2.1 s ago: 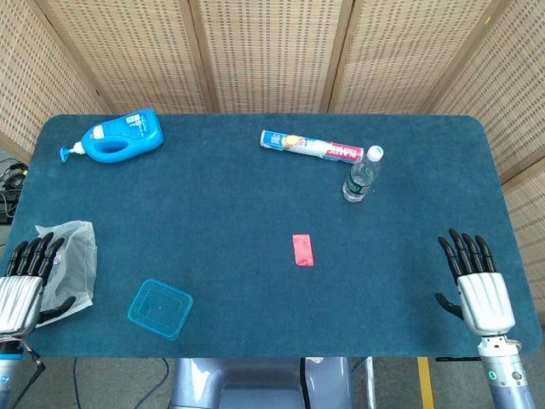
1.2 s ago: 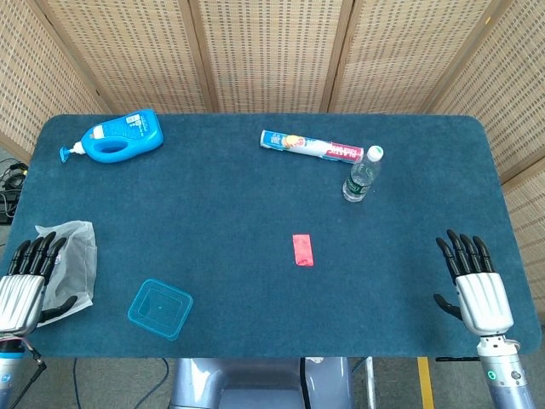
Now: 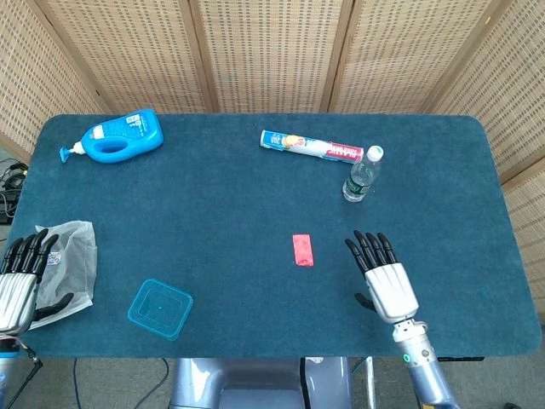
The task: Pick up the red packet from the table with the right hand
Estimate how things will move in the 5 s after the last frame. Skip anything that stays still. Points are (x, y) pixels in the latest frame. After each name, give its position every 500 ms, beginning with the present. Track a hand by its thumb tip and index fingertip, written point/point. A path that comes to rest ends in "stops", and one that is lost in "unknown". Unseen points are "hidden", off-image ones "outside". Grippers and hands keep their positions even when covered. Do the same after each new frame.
right robot hand: (356, 295)/(346, 240) (324, 284)/(316, 232) (312, 278)/(304, 229) (307, 276)/(298, 229) (305, 271)/(298, 224) (304, 267)/(299, 220) (303, 258)/(299, 214) (306, 251)/(301, 210) (306, 266)/(300, 225) (300, 270)/(295, 230) (302, 269)/(298, 228)

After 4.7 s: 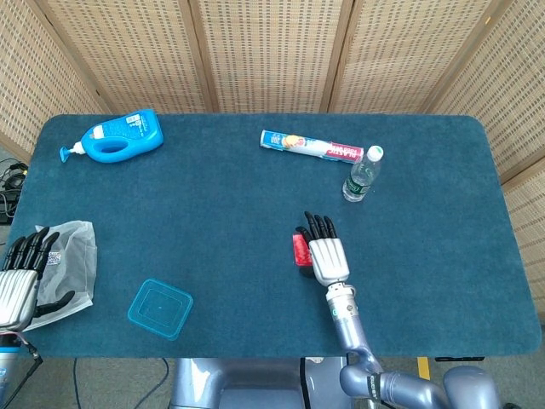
right robot hand: (301, 269)/(296, 228) (303, 269)/(298, 228) (302, 266)/(300, 226) (304, 262)/(305, 234) (306, 259)/(306, 242) (307, 258)/(307, 248) (307, 257)/(307, 250) (307, 258)/(308, 251) (308, 258)/(309, 251) (307, 254)/(307, 246) (304, 247)/(304, 239)

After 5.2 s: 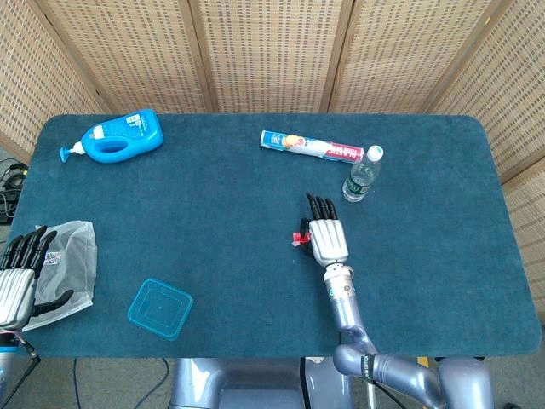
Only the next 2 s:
red packet: (301, 239) (300, 234) (290, 233) (276, 243) (265, 248)
right robot hand: (303, 244)/(303, 236) (302, 238)/(302, 231) (294, 237)/(293, 229) (281, 246)/(280, 239) (271, 251)/(271, 245)

